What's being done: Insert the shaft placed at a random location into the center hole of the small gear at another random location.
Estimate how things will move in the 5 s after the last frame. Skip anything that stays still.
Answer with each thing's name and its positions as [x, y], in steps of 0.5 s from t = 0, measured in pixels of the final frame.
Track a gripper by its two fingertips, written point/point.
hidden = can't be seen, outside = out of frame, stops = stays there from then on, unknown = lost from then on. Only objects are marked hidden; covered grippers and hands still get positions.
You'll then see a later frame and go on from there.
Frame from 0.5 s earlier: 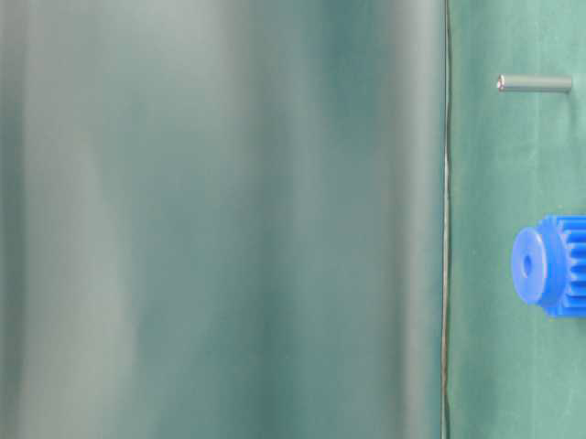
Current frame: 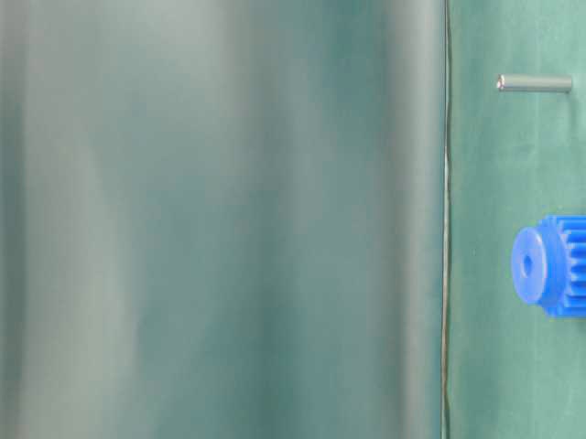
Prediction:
silver metal shaft: [535, 83] [535, 83] [535, 83] [535, 83] [532, 82] [497, 90] [452, 101] [451, 177] [464, 244] [479, 265] [498, 267]
black robot gripper: outside outside [509, 86]/[482, 80] [519, 96]/[491, 89] [509, 94]/[498, 91] [471, 101]/[465, 99] [425, 111]/[420, 109] [422, 187]/[417, 184] [433, 257]/[427, 252] [448, 281]/[443, 276] [467, 285]/[462, 281]

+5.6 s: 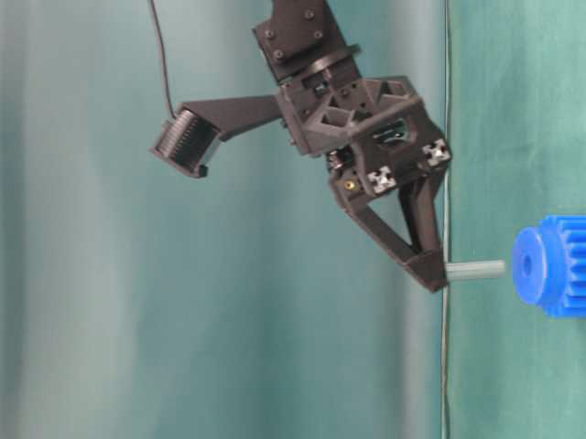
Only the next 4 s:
silver metal shaft: [469, 271] [472, 271] [515, 268] [539, 266] [551, 265] stops
black robot gripper: [439, 287]/[433, 283] [442, 286]/[437, 282] [487, 286]/[482, 281] [511, 283]/[505, 279] [527, 284]/[511, 275] [521, 289]/[487, 271] [446, 299]/[421, 279] [408, 253]/[387, 238] [392, 219]/[373, 209]

